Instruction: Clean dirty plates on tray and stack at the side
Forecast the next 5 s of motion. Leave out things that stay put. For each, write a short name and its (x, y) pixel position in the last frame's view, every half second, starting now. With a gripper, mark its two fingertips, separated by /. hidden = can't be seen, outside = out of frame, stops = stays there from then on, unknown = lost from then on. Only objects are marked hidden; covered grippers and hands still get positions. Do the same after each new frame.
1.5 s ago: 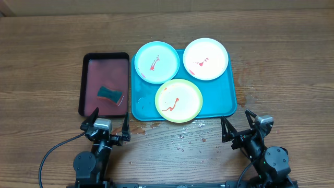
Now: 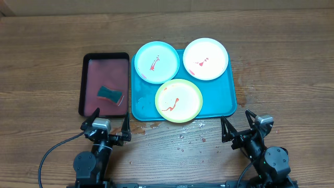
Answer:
robot's left gripper: (100, 109)/(127, 113) (103, 116)/(129, 119) (88, 112)/(117, 110) (92, 105)/(120, 102) (89, 98)/(114, 95) (92, 90)/(113, 90) (98, 92)/(116, 93) (101, 91)/(117, 93) (99, 88)/(116, 89) (100, 92)/(120, 95) (104, 95)/(117, 97)

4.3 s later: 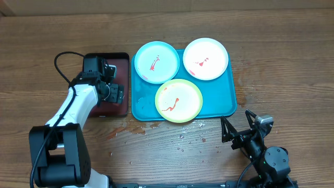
green and red sponge: hidden hidden hidden hidden hidden hidden hidden (106, 99) hidden (160, 82) hidden
robot's left gripper: (99, 92)/(120, 95) (102, 94)/(119, 96) (108, 95)/(113, 96) (110, 95)/(111, 95) (103, 83)/(104, 83) (101, 90)/(101, 90) (103, 94)/(103, 94) (105, 95)/(106, 95) (115, 93)/(116, 93) (155, 83)/(156, 83) (157, 70)/(157, 70)
robot's right gripper: (222, 117)/(246, 112) (222, 117)/(246, 112) (222, 117)/(246, 112) (222, 117)/(246, 112) (222, 117)/(246, 112) (222, 117)/(246, 112) (222, 117)/(246, 112) (222, 117)/(246, 112) (222, 117)/(246, 112) (208, 132)/(225, 119) (208, 123)/(224, 118)

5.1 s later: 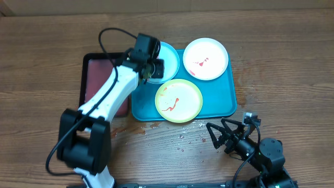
light blue plate: (157, 62) (157, 62) (155, 64) (154, 65) (153, 66) (153, 67) (153, 67) (153, 69) stops
robot's left gripper: (156, 67)/(157, 67) (159, 66)/(160, 66) (154, 68)/(154, 68) (153, 71)/(154, 71) (154, 71)/(154, 71) (156, 71)/(156, 71) (156, 71)/(156, 71) (156, 72)/(156, 72) (152, 76)/(152, 76) (146, 73)/(146, 73) (151, 70)/(151, 70)
robot's right gripper: (207, 124)/(222, 120) (204, 125)/(218, 121) (198, 103)/(218, 101) (192, 81)/(209, 78) (180, 69)/(194, 64) (175, 69)/(185, 66) (169, 72)/(177, 69) (175, 69)/(175, 69) stops

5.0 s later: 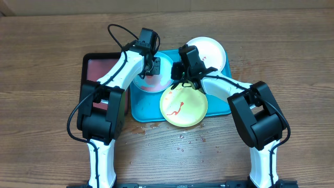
green and red sponge: (150, 72) (151, 80) (148, 82) (142, 75) (147, 70) (147, 73) (140, 69) (124, 53) (98, 70) (112, 85) (113, 85)
light blue plate: (153, 72) (153, 76) (152, 76) (152, 72) (153, 71) (152, 74) (151, 77) (151, 76) (151, 75) (158, 67) (168, 53)
robot's left gripper: (151, 70)/(151, 70) (152, 81)/(152, 81) (143, 81)/(143, 81) (142, 72)/(142, 72) (156, 66)/(156, 66) (153, 71)/(153, 71) (142, 71)/(142, 72) (124, 51)/(124, 51) (99, 69)/(99, 69) (104, 83)/(114, 81) (99, 76)/(123, 72)
robot's right gripper: (176, 69)/(176, 69) (175, 70)/(175, 70) (174, 71)/(174, 71) (176, 70)/(176, 70) (176, 70)/(176, 70) (175, 71)/(175, 71) (174, 72)/(174, 72) (174, 73)/(174, 73) (176, 71)/(176, 71) (183, 63)/(183, 63) (194, 51)/(194, 51)

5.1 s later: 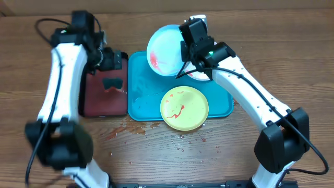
light blue plate: (170, 50) (167, 49) (164, 48) (160, 48) (158, 47) (158, 45) (156, 52) (161, 64) (188, 63) (227, 53) (273, 56)
robot's left gripper: (95, 68)/(120, 64) (80, 58)/(112, 55) (78, 59)/(111, 58) (82, 59)/(115, 59) (82, 58)/(115, 59) (82, 58)/(115, 59) (82, 59)/(115, 60) (82, 58)/(115, 59) (80, 57)/(114, 58) (90, 76)/(119, 74) (110, 84)/(137, 86)
robot's right gripper: (195, 46)/(195, 46) (188, 43)/(188, 43) (179, 50)/(179, 50) (170, 44)/(170, 44) (168, 41)/(168, 41) (165, 39)/(165, 39) (164, 46)/(164, 46) (173, 59)/(173, 59) (192, 56)/(192, 56) (247, 57)/(247, 57) (302, 67)/(302, 67)

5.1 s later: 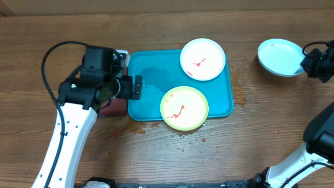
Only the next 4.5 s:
light blue plate: (282, 57) (278, 69) stops
yellow-green plate: (184, 108) (184, 108) (184, 108) (184, 108) (184, 108) (184, 108) (179, 103) (170, 93) (162, 89) (162, 89)
robot's left gripper: (114, 82)/(141, 85) (117, 81)/(144, 85) (117, 81)/(144, 85) (117, 81)/(144, 84) (117, 82)/(144, 85) (117, 82)/(144, 85) (117, 83)/(144, 85) (117, 83)/(144, 84) (110, 87)/(138, 86) (97, 93)/(125, 91)
robot's right gripper: (306, 69)/(306, 69) (302, 69)/(311, 76) (286, 64)/(295, 71) (215, 81)/(238, 84) (202, 99)/(223, 100) (201, 103)/(212, 102) (203, 103)/(203, 103) (189, 94)/(189, 94) (181, 90)/(189, 93) (181, 88)/(191, 90)

